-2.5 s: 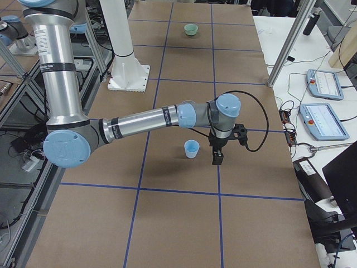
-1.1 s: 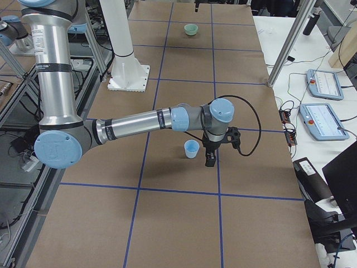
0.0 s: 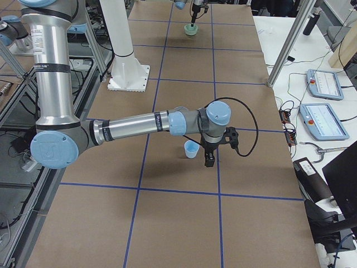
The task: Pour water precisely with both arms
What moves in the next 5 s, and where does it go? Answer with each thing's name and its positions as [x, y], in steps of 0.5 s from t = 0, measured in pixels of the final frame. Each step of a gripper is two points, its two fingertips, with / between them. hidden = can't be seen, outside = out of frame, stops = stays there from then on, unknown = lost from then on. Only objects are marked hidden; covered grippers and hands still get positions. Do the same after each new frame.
pale green bowl: [191, 30] [195, 32] [199, 34] [200, 44] [199, 63] [198, 75] [197, 77] stops
robot's left gripper: [194, 23]/[192, 27] [192, 26]/[191, 29] [194, 29]/[194, 30] [204, 40]/[204, 40] [198, 64]/[198, 64] [195, 73]/[195, 73] [194, 74]/[194, 74] [195, 73]/[195, 73] [196, 66]/[199, 71] [193, 57]/[196, 62] [192, 56]/[195, 61]
robot's right gripper: [204, 147]/[207, 164] [204, 147]/[207, 165] [204, 147]/[206, 165] [204, 147]/[207, 164] [205, 146]/[207, 163] [205, 146]/[208, 163] [205, 146]/[208, 163] [205, 146]/[207, 163] [205, 144]/[209, 161] [198, 143]/[205, 158] [187, 134]/[195, 148]

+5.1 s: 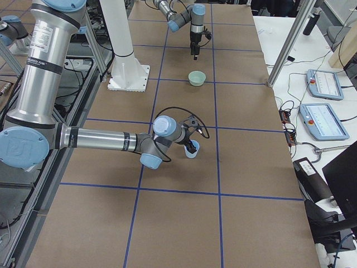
light blue cup: [191, 149] [191, 149] [191, 149] [191, 149] [191, 149] [191, 149] [191, 149] [192, 149] [192, 148] [199, 139] [206, 128]
robot's right gripper: [186, 135]/[195, 148] [183, 144]/[193, 157] [184, 145]/[193, 158] [184, 142]/[194, 154] [185, 145]/[195, 157] [186, 145]/[196, 156] [188, 142]/[198, 153] [188, 143]/[198, 154] [190, 142]/[199, 153] [191, 143]/[199, 153] [196, 136]/[203, 143]

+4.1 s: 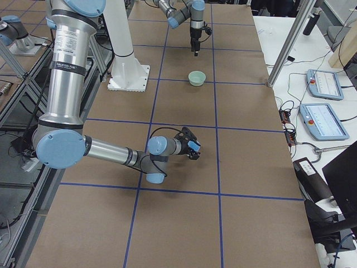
light blue cup: [192, 148] [200, 137] [208, 126] [216, 115] [207, 99] [199, 84] [192, 73] [191, 74] [191, 76] stops
robot's left gripper: [193, 53]/[196, 57] [193, 52]/[196, 57] [194, 50]/[196, 53] [193, 43]/[195, 46] [195, 40]/[197, 44] [198, 36]/[198, 41] stops
robot's right gripper: [190, 142]/[199, 153] [191, 143]/[199, 152] [199, 132]/[206, 140] [214, 111]/[221, 118] [206, 89]/[213, 95] [196, 76]/[202, 80] [191, 71]/[197, 75] [190, 74]/[196, 76] [191, 76]/[197, 77] [192, 76]/[200, 75] [194, 77]/[201, 76]

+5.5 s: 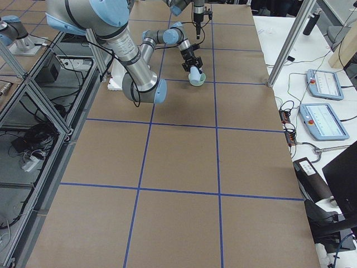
light blue cup: [195, 74] [194, 74] [194, 74] [194, 74] [194, 75] [195, 77] [196, 79] [199, 92] [203, 108] [204, 120] [206, 132]
robot's right gripper: [194, 77]/[201, 75] [192, 77]/[199, 74] [191, 78]/[199, 74] [192, 78]/[199, 74] [192, 77]/[200, 73] [193, 74]/[200, 71] [194, 77]/[200, 77] [199, 86]/[204, 90] [202, 104]/[208, 111] [204, 117]/[209, 126] [206, 128]/[210, 137]

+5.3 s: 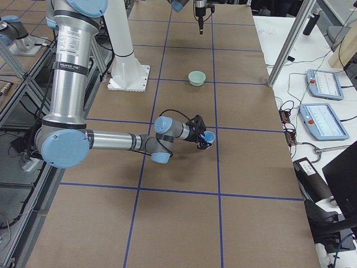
light blue cup: [207, 140] [206, 146] [204, 151] [201, 151] [199, 151] [197, 152] stops
robot's right gripper: [207, 135]/[211, 145] [206, 142]/[209, 153] [204, 147]/[207, 157] [201, 147]/[204, 157] [199, 146]/[202, 157] [196, 145]/[201, 158] [195, 145]/[200, 159] [193, 145]/[198, 159] [184, 148]/[189, 163] [178, 152]/[184, 167] [189, 154]/[194, 170]

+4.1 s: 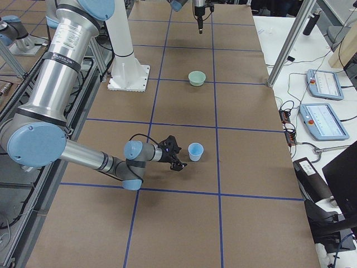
pale green bowl: [197, 78] [197, 78] [197, 78] [197, 78] [197, 78] [197, 78] [197, 78] [197, 78] [197, 78] [198, 77] [201, 71]
robot's left gripper: [200, 31]/[201, 35] [200, 31]/[201, 35] [200, 31]/[201, 35] [200, 29]/[201, 33] [202, 27]/[203, 32] [200, 44]/[200, 49] [195, 61]/[195, 66] [194, 69]/[195, 73] [195, 71]/[196, 75] [196, 73]/[196, 75] [201, 67]/[201, 67]
robot's right gripper: [182, 150]/[187, 164] [179, 152]/[184, 168] [194, 154]/[198, 171] [215, 153]/[218, 171] [223, 147]/[227, 165] [216, 146]/[222, 163] [210, 146]/[216, 163] [207, 146]/[214, 164] stops

